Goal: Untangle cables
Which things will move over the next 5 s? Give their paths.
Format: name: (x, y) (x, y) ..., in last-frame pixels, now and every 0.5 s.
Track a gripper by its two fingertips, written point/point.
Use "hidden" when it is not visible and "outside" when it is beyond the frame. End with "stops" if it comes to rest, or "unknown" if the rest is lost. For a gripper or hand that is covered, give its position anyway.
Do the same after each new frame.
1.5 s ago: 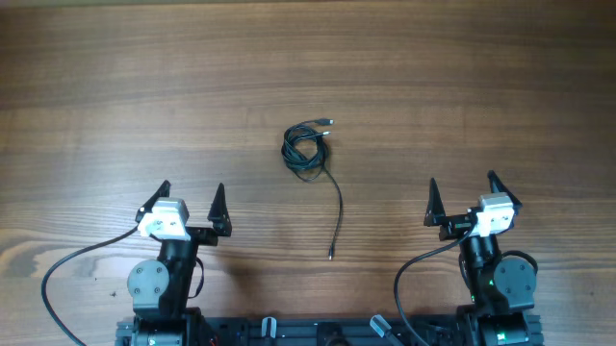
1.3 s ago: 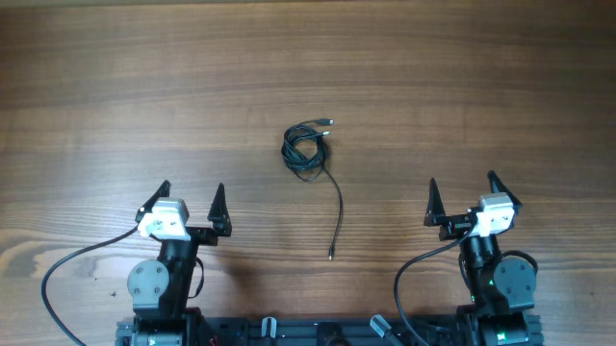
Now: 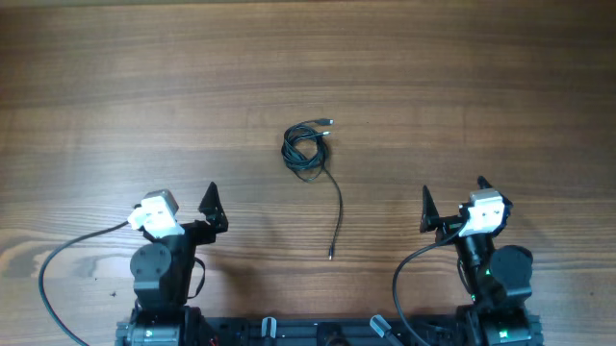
thick black cable: (306, 147) (306, 147) (306, 147) (306, 147) (305, 149) (315, 160) (322, 167) (322, 167) (327, 161) (340, 152) (354, 147)
thin black cable: (315, 170) (315, 170) (315, 170) (315, 170) (313, 172) (317, 183) (321, 189) (321, 189) (326, 185) (342, 179) (361, 175)
robot's left gripper: (167, 193)/(212, 185) (170, 178)/(215, 164) (187, 144)/(230, 131) (233, 137)/(275, 129) (275, 148)/(292, 147) (302, 158)/(302, 158) (299, 129)/(311, 127) (305, 149)/(319, 150) (312, 156)/(312, 156) (330, 130)/(330, 130) (343, 135)/(343, 135)
robot's right gripper: (425, 187)/(477, 179) (424, 179)/(474, 177) (409, 170)/(455, 168) (407, 168)/(453, 167) (407, 168)/(453, 166) (405, 168)/(450, 167) (396, 169)/(437, 174) (395, 169)/(436, 175) (394, 169)/(436, 174) (389, 166)/(428, 172) (376, 145)/(408, 156)

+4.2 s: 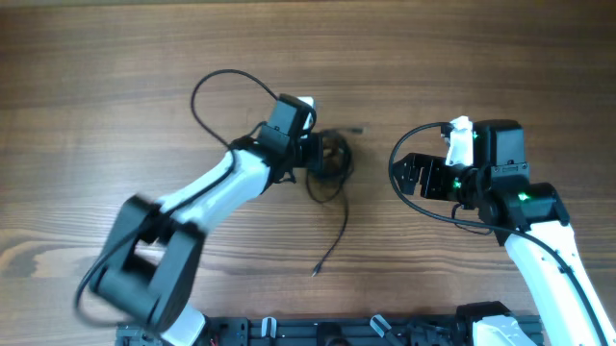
thick black cable: (331, 155) (346, 150) (360, 145) (369, 153) (375, 169) (373, 180) (345, 169) (336, 168) (332, 169) (325, 172) (350, 186)
thin black cable: (331, 181) (350, 177) (368, 173) (384, 178) (399, 187) (404, 191) (371, 177) (361, 173) (355, 171) (341, 169) (370, 187)
robot's left gripper: (316, 146)/(317, 146) (334, 130)/(334, 130) (348, 138)/(348, 138) (342, 141)/(342, 141) (329, 142)/(329, 142) (250, 164)/(279, 155) (300, 166)/(322, 161) (299, 166)/(331, 161) (310, 163)/(317, 162) (259, 142)/(259, 142) (273, 158)/(275, 157)
robot's right gripper: (394, 168)/(436, 174) (382, 158)/(418, 165) (369, 151)/(394, 163) (383, 165)/(397, 173) (397, 175)/(401, 176) (417, 183)/(419, 184) (372, 156)/(372, 156) (355, 152)/(355, 152) (350, 154)/(350, 154) (370, 171)/(370, 171) (390, 179)/(405, 187)

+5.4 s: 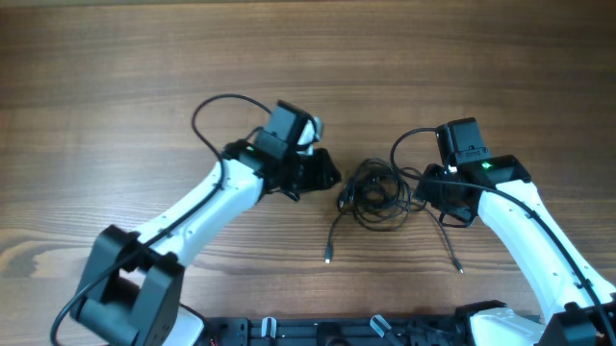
thick black cable: (371, 197) (371, 197) (370, 196) (368, 193) (366, 192) (366, 192) (364, 189) (361, 188) (348, 181) (343, 180) (350, 191)
thin black cable: (393, 202) (393, 202) (392, 202) (388, 203) (383, 204) (383, 204) (382, 202) (374, 204) (351, 198) (345, 193) (364, 203)
robot's left gripper: (329, 179)/(340, 178) (347, 217)/(364, 206) (342, 218)/(355, 208) (337, 176)/(337, 175) (332, 176)/(340, 172) (347, 210)/(361, 203) (339, 196)/(351, 190) (341, 190)/(343, 189) (302, 157)/(302, 157) (249, 128)/(249, 128) (215, 139)/(215, 139)
robot's right gripper: (423, 191)/(450, 204) (422, 191)/(451, 205) (421, 191)/(451, 206) (382, 165)/(415, 176) (378, 173)/(406, 182) (387, 188)/(395, 191) (387, 189)/(395, 192) (388, 191)/(395, 193) (394, 195)/(395, 196) (408, 204)/(408, 204) (379, 186)/(379, 186)

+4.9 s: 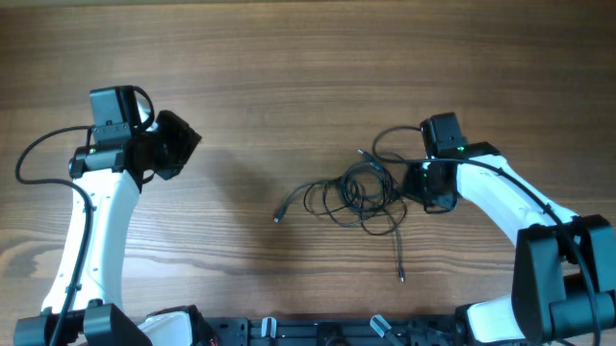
thick black cable: (354, 190) (338, 194) (338, 191) (346, 188) (346, 188) (346, 188) (320, 182) (314, 173) (320, 163) (331, 156) (339, 164)
thin black cable: (366, 203) (359, 202) (358, 200) (362, 201) (362, 201) (359, 201) (334, 192) (321, 177) (315, 161) (324, 155) (325, 152)
robot's left gripper: (200, 137)/(200, 137) (275, 161)/(276, 160) (307, 190)/(332, 182) (326, 175)/(347, 171) (332, 169)/(350, 168) (336, 175)/(346, 176) (294, 169)/(294, 169) (283, 146)/(283, 146) (305, 124)/(305, 124) (331, 118)/(331, 119) (298, 103)/(298, 103)
robot's right gripper: (410, 193)/(410, 193) (353, 187)/(353, 187) (368, 187)/(368, 187) (387, 198)/(387, 198) (389, 197)/(389, 198) (389, 198)/(389, 198) (382, 198)/(382, 198) (344, 168)/(357, 170) (340, 168)/(356, 171) (333, 149)/(343, 152) (358, 170)/(379, 186)

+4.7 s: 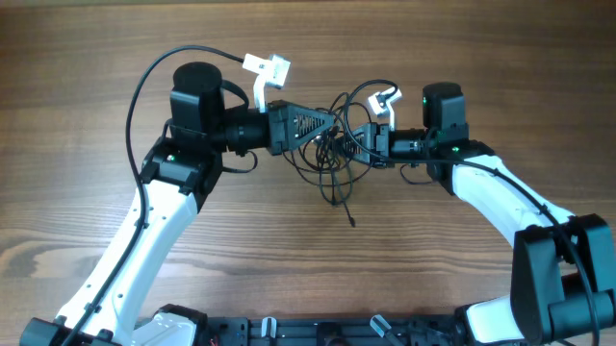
thick black cable: (333, 154) (344, 173) (340, 166) (336, 159) (337, 161) (337, 160) (336, 160) (335, 160) (346, 160) (374, 159) (403, 158)
thin black cable: (327, 155) (322, 150) (310, 151) (297, 153) (295, 157) (295, 157) (295, 157) (295, 157) (298, 157) (304, 158) (310, 159)
robot's left gripper: (330, 119)/(330, 119) (251, 90)/(251, 90) (207, 109)/(207, 109) (199, 130)/(205, 125) (255, 138)/(273, 131) (300, 140)/(321, 134) (306, 157)/(306, 157) (311, 163)/(311, 163) (287, 180)/(287, 180) (215, 175)/(216, 175) (173, 165)/(173, 165)
robot's right gripper: (332, 146)/(341, 152) (378, 174)/(402, 191) (347, 164)/(370, 171) (338, 180)/(358, 186) (350, 176)/(374, 185) (361, 177)/(388, 184) (326, 172)/(350, 172) (319, 163)/(342, 164) (377, 181)/(378, 181) (505, 145)/(505, 145) (517, 140)/(517, 141)

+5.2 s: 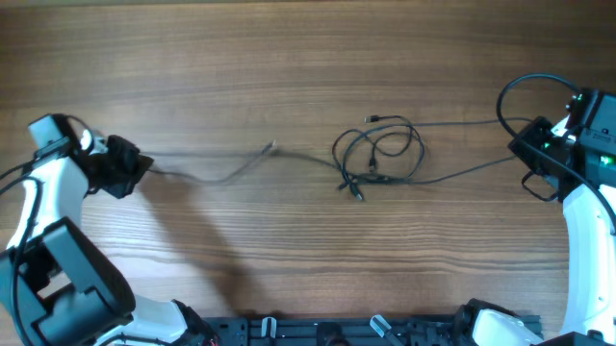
thick black cable: (414, 158) (423, 160) (401, 154) (387, 138) (364, 110) (376, 82) (473, 85) (502, 130) (529, 156) (561, 155) (553, 176)
thin black cable: (313, 160) (331, 159) (350, 153) (337, 155) (313, 155) (307, 153) (293, 152) (288, 151) stops
robot's left gripper: (154, 161)/(154, 161) (157, 137)/(157, 137) (277, 150)/(301, 140) (313, 152)/(341, 148) (320, 147)/(349, 144) (303, 162)/(330, 157) (209, 166)/(228, 153) (257, 172)/(278, 163) (255, 177)/(276, 167) stops
robot's right gripper: (526, 143)/(527, 144) (507, 125)/(508, 125) (431, 124)/(431, 124) (397, 95)/(397, 95) (366, 51)/(367, 51) (379, 27)/(379, 27) outside (547, 96)/(548, 97) outside outside (543, 125)/(577, 163)

